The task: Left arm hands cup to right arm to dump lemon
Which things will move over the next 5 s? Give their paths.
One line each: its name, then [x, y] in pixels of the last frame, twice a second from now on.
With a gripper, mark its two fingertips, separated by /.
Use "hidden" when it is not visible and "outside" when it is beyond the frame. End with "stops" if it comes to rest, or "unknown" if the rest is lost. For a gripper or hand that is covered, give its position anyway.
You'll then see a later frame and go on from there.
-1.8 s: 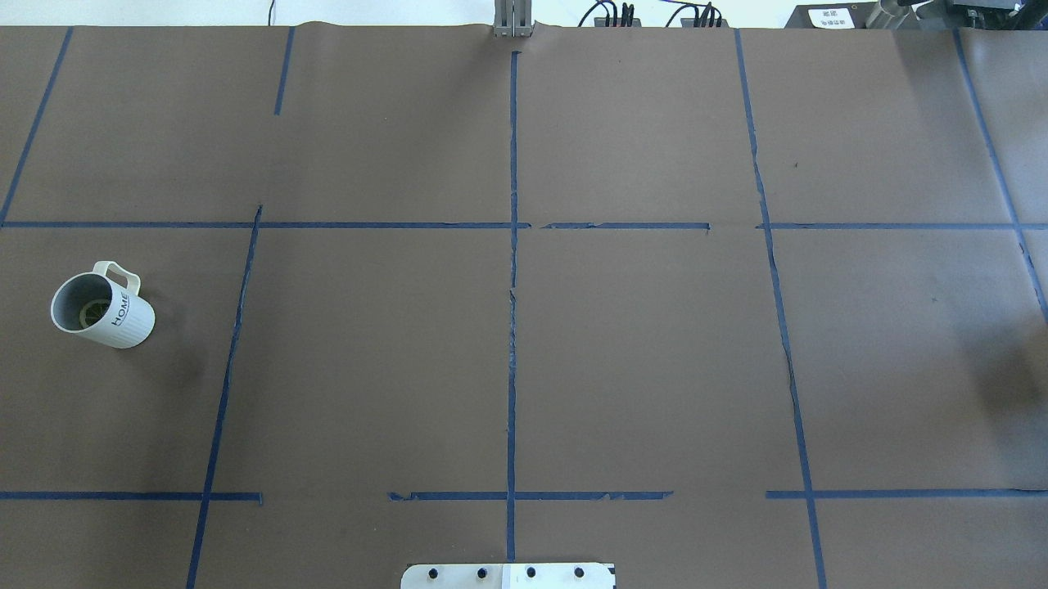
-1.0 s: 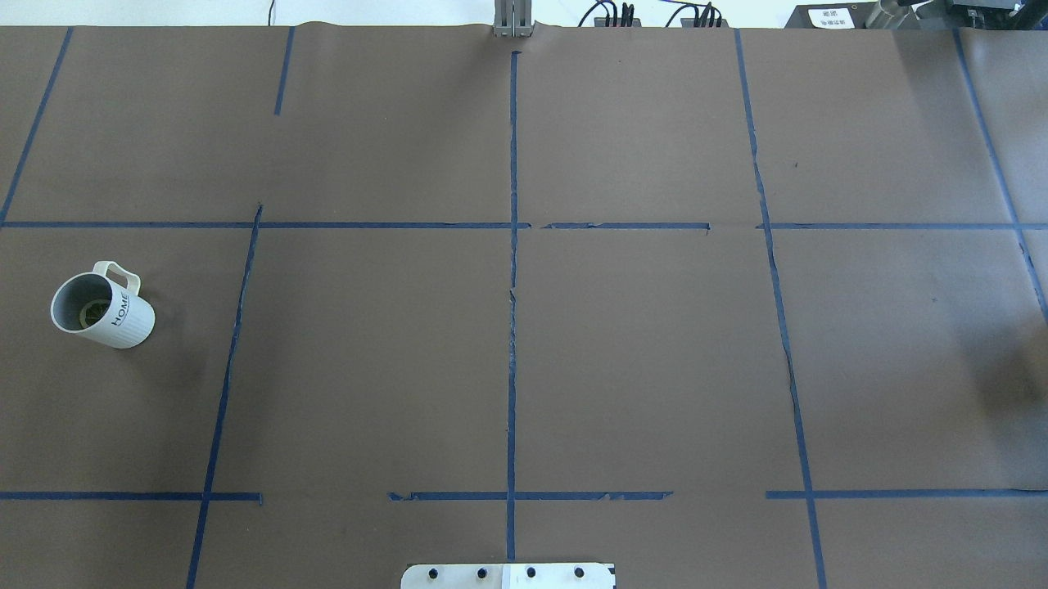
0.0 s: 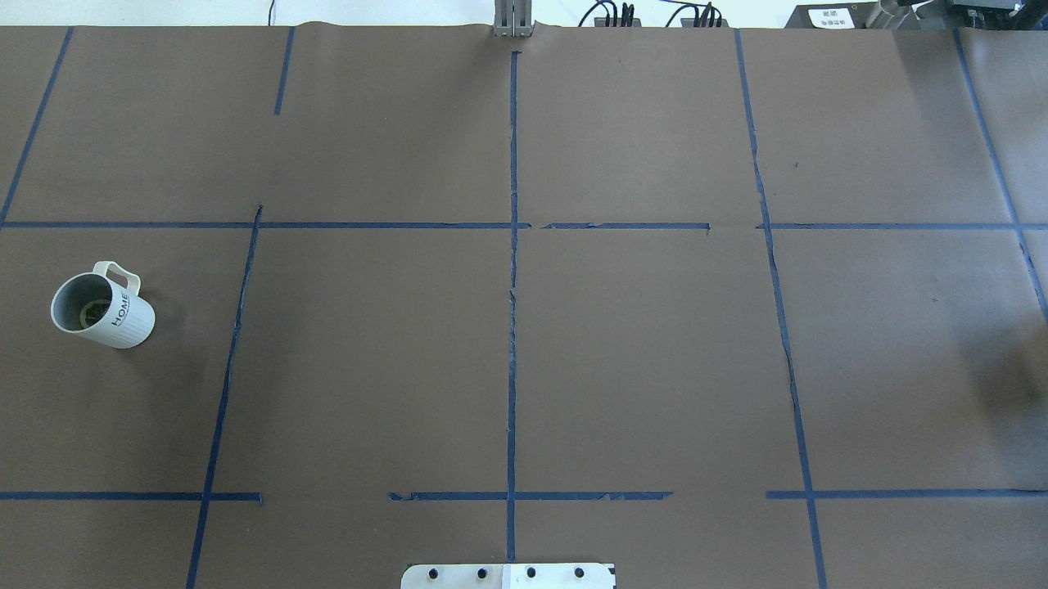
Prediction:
white mug: [103, 308] [103, 308] [103, 308] [103, 308] [100, 309] [130, 299] [202, 272] [273, 246] [327, 231] [393, 243] [414, 246]
robot's left gripper: outside outside outside/[63, 300] [31, 316]/[75, 316] [56, 317]/[63, 316] [45, 289]/[48, 289] [88, 233]/[90, 231] [218, 235]/[221, 233] [307, 251]/[308, 248] [364, 262]/[365, 259] [386, 267]/[387, 264]
robot's right gripper: outside outside outside outside outside outside outside [979, 183]/[1022, 142] [820, 177]/[859, 132] [678, 216]/[716, 168] [550, 262]/[594, 210]

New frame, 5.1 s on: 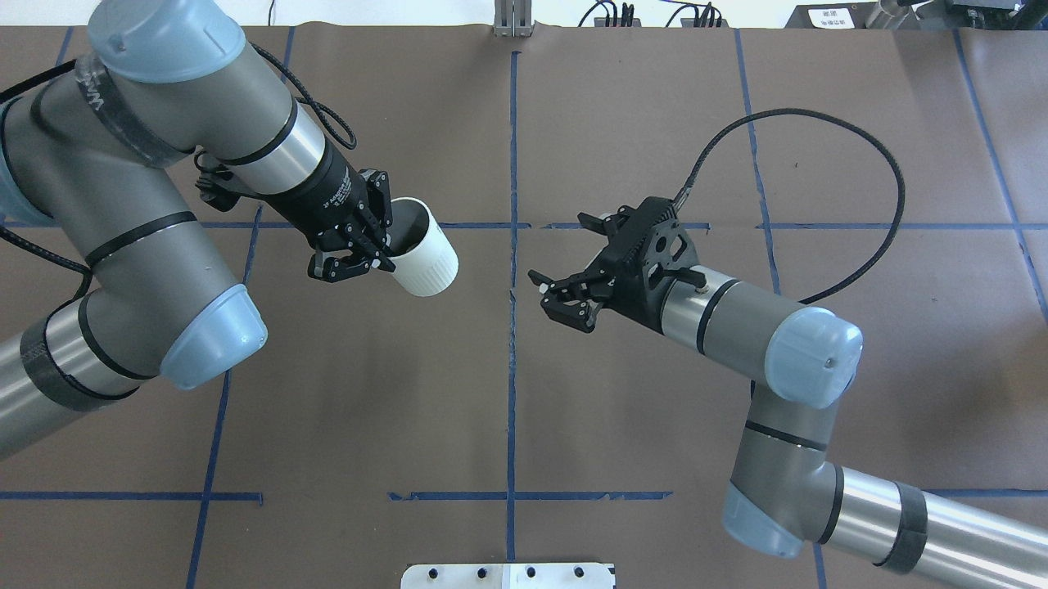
white mug: [418, 247] [442, 252] [470, 262] [503, 267] [511, 270] [519, 270] [519, 270] [519, 268] [534, 258] [575, 233] [691, 202]
robot's left gripper: [389, 266]/[390, 264] [415, 273]/[416, 270] [448, 285]/[449, 282] [474, 290]/[475, 287] [486, 296]/[488, 293] [494, 296]/[495, 292] [491, 293]/[500, 273] [369, 253]/[413, 183] [292, 250]/[347, 199] [212, 257]/[278, 245] [173, 259]/[235, 270]
robot's right gripper: [533, 273]/[578, 221] [504, 303]/[550, 249] [498, 304]/[544, 249] [491, 306]/[536, 249] [489, 307]/[535, 250] [490, 307]/[535, 250] [492, 304]/[532, 253] [495, 305]/[535, 255] [505, 295]/[545, 247] [540, 266]/[582, 221] [650, 229]/[697, 196]

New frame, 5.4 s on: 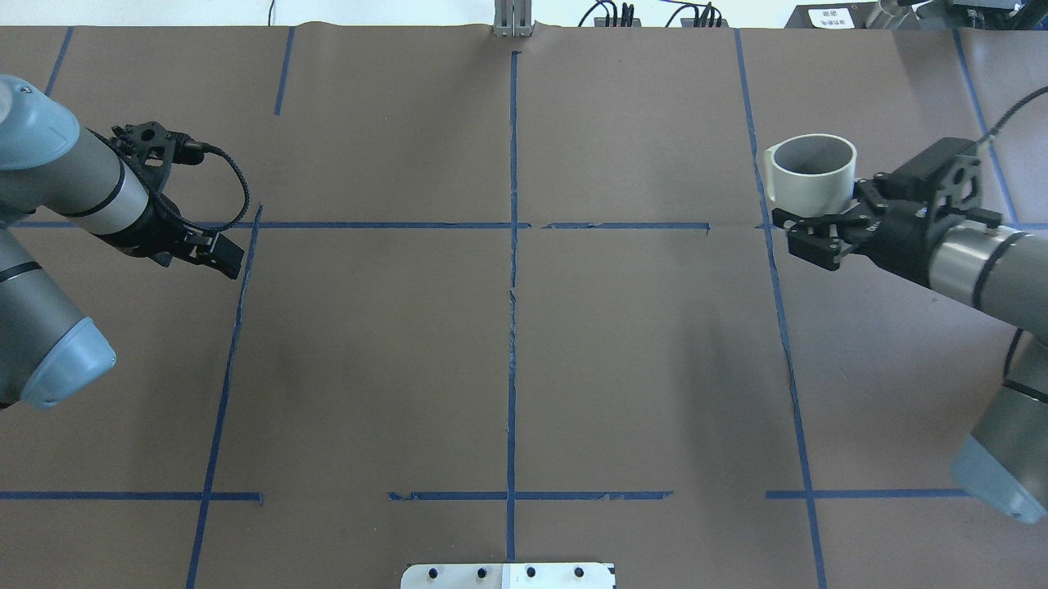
white mug: [811, 177] [937, 220] [1022, 265] hidden hidden hidden hidden hidden hidden hidden hidden
robot's right gripper: [775, 214]/[824, 184] [914, 263]/[959, 232] outside outside outside outside outside outside outside outside outside

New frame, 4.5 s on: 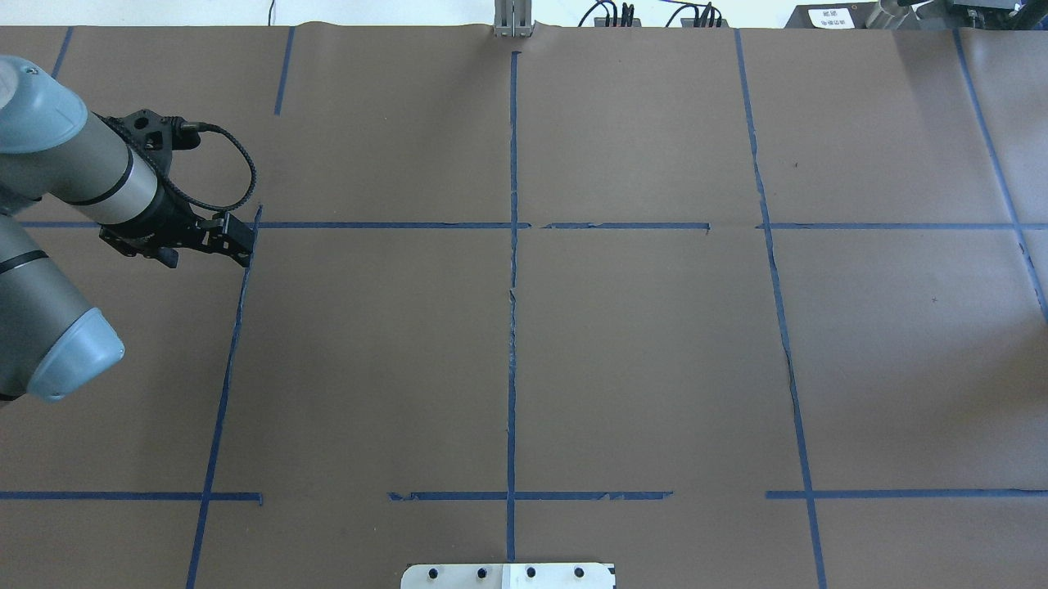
white mug: hidden hidden hidden hidden hidden hidden hidden [1005, 155] [956, 157] [722, 171] [567, 194]
robot's left gripper: [179, 261]/[245, 261] [179, 261]/[245, 261] [180, 261]/[246, 260] [179, 261]/[245, 260] [176, 263]/[243, 262] [177, 264]/[243, 263] [181, 262]/[248, 262] [208, 253]/[274, 252] [254, 256]/[320, 252] [265, 255]/[334, 246] [309, 236]/[379, 216]
robot's right gripper: outside outside outside outside outside outside outside [992, 182]/[1025, 165] [856, 185]/[895, 155] [660, 196]/[704, 168] [533, 220]/[580, 192]

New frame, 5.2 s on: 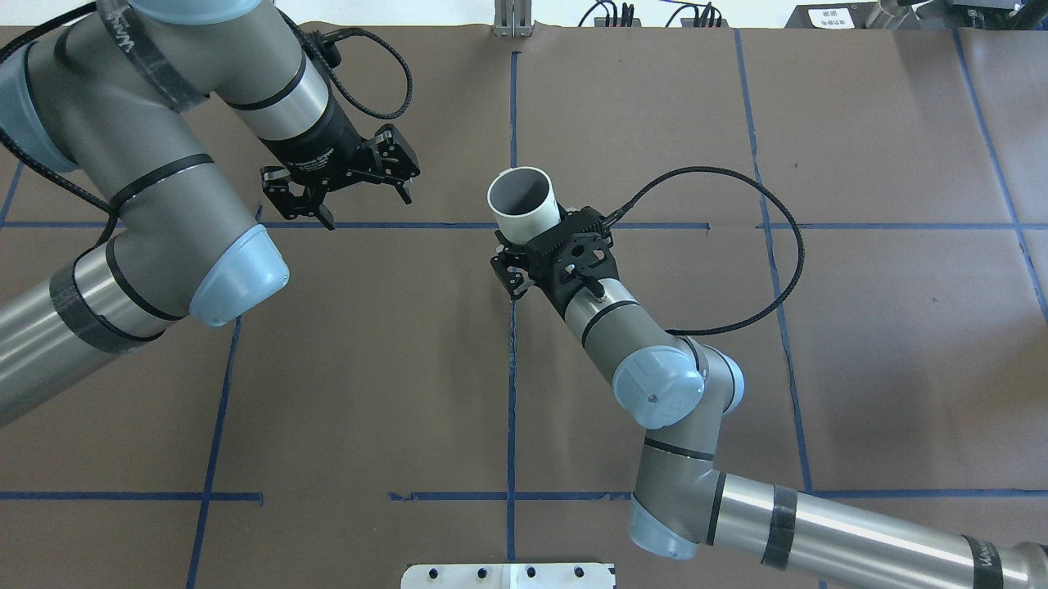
white mug: [524, 206] [498, 235] [489, 248] [488, 250] [488, 250] [488, 250] [488, 251] [488, 253] [467, 227] [416, 160] [326, 150]
robot's left gripper: [334, 224]/[403, 201] [367, 224]/[435, 195] [397, 246]/[463, 216] [420, 258]/[476, 230] [434, 262]/[471, 244] [447, 262]/[466, 253] [455, 259]/[458, 258] [454, 260]/[457, 259] [439, 242]/[441, 241] [381, 166]/[383, 164] [288, 150]/[290, 148]
robot's right gripper: [502, 232]/[552, 205] [474, 259]/[525, 231] [465, 272]/[516, 244] [464, 273]/[515, 245] [465, 273]/[516, 245] [466, 273]/[516, 245] [465, 277]/[519, 246] [466, 279]/[523, 248] [468, 281]/[525, 249] [467, 283]/[524, 251] [467, 270]/[524, 238]

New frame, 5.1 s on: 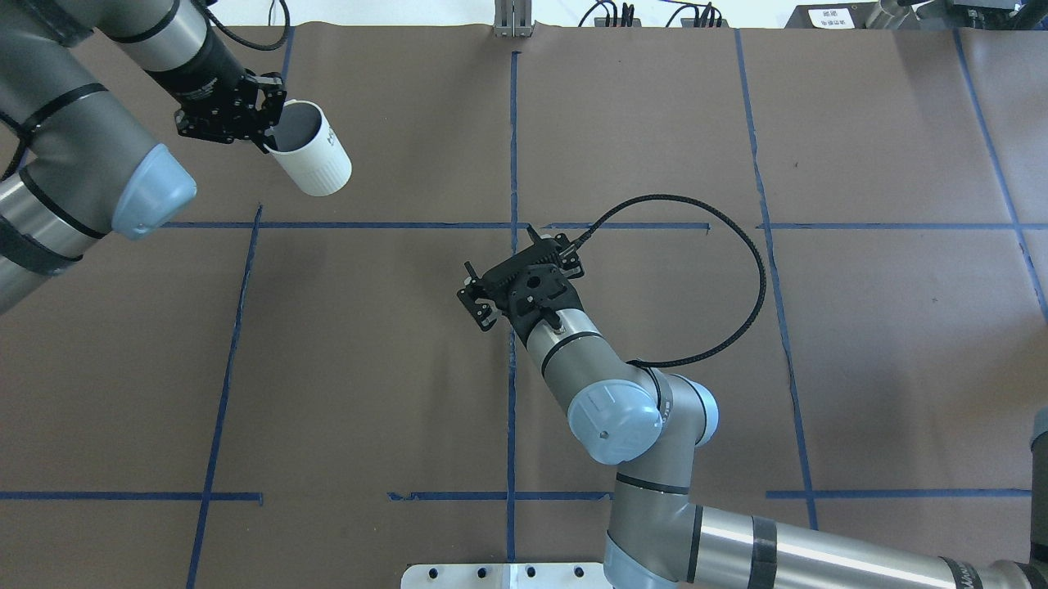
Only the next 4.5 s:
white mug: [308, 149] [233, 153] [139, 208] [76, 271] [62, 283] [63, 288] [69, 296] [77, 303] stops
robot's left gripper: [268, 148]/[270, 147] [170, 146]/[172, 146] [96, 197]/[99, 197] [30, 261]/[33, 261] [16, 275]/[19, 275] [19, 283]/[21, 283] [36, 293]/[40, 293] outside/[51, 297] outside outside
robot's right gripper: [472, 263]/[528, 231] [523, 217]/[577, 186] [642, 171]/[697, 149] [823, 126]/[876, 104] [1011, 121]/outside outside outside outside outside outside

